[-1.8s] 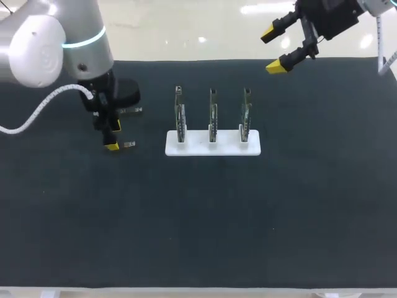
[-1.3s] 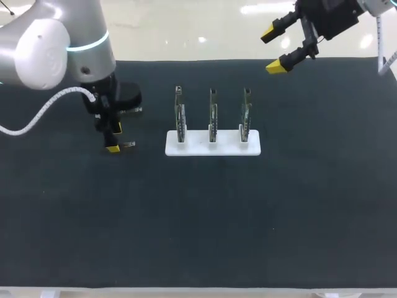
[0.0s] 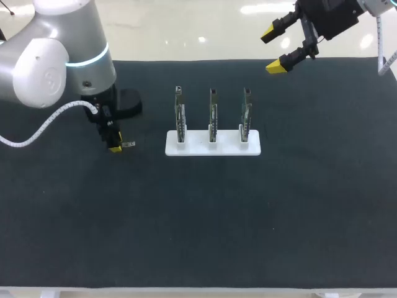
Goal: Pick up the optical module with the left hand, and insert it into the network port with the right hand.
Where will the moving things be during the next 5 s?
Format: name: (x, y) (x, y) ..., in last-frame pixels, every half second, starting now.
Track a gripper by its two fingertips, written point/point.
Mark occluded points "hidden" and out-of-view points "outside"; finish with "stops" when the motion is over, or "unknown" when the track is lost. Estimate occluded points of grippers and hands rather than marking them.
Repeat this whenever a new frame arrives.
small metal optical module: (124, 145) (123, 144) (125, 132) (117, 109) (115, 98) (117, 93) (119, 89) (145, 86) (170, 84) (185, 80) (191, 78)
robot's left gripper: (117, 138)/(117, 153) (117, 141)/(116, 152) (119, 129)/(117, 140) (112, 107)/(108, 119) (109, 94)/(105, 106) (107, 96)/(104, 108) (117, 88)/(113, 100) (144, 88)/(141, 101) (171, 86)/(169, 99) (188, 80)/(187, 93) (192, 80)/(190, 93)

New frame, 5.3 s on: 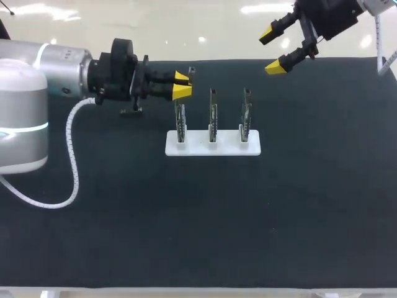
small metal optical module: (191, 78) (191, 78) (191, 78) (191, 78) (191, 78) (191, 78) (191, 78) (191, 78) (191, 78) (190, 76) (184, 74)
robot's left gripper: (192, 80)/(191, 93) (192, 80)/(190, 93) (192, 80)/(191, 93) (192, 80)/(191, 93) (192, 80)/(191, 93) (192, 80)/(191, 93) (192, 79)/(190, 92) (193, 72)/(189, 101) (172, 72)/(167, 100) (140, 70)/(130, 99) (121, 67)/(111, 95)
robot's right gripper: (268, 70)/(263, 43) (234, 58)/(235, 34) (209, 74)/(214, 47) (197, 85)/(204, 55) (189, 83)/(195, 60) (187, 78)/(190, 64) (186, 73)/(187, 69) (186, 71)/(187, 67) (187, 69)/(188, 64) (185, 68)/(186, 63) (179, 68)/(179, 63)

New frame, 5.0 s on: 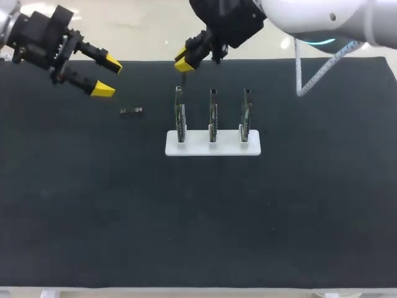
small metal optical module: (184, 74) (192, 71) (205, 72) (210, 76) (210, 78) (211, 78) (211, 79) (212, 81) stops
robot's right gripper: (179, 68)/(179, 63) (187, 63)/(187, 59) (200, 64)/(199, 60) (205, 68)/(205, 64) (205, 69)/(205, 65) (206, 70)/(205, 66) (206, 72)/(206, 68) (206, 74)/(206, 70) stops

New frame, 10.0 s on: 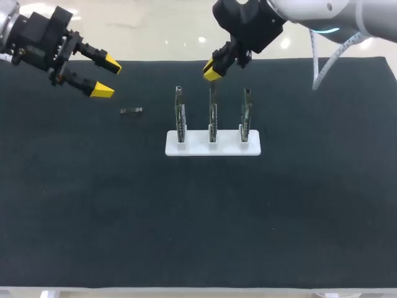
small metal optical module: (213, 86) (213, 91) (213, 95) stops
robot's right gripper: (208, 77)/(208, 73) (208, 78)/(208, 70) (208, 79)/(208, 71) (209, 82)/(209, 82) (211, 85)/(211, 85) (211, 87)/(211, 87) (211, 80)/(211, 80) (236, 58)/(236, 58) (284, 54)/(284, 53) (306, 59)/(305, 54) (310, 68)/(301, 45)

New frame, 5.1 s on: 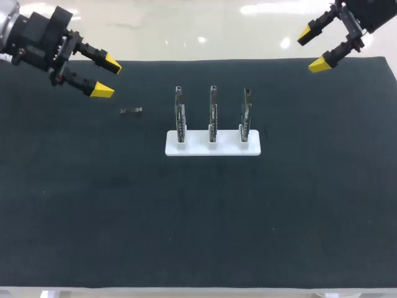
robot's left gripper: (120, 67)/(111, 96) (118, 75)/(111, 102) (104, 77)/(103, 100) (105, 76)/(102, 98) (113, 80)/(112, 100) (117, 90)/(116, 109) (118, 91)/(117, 110) (120, 91)/(119, 111) (123, 97)/(122, 117) (122, 101)/(122, 120) (123, 104)/(123, 120)

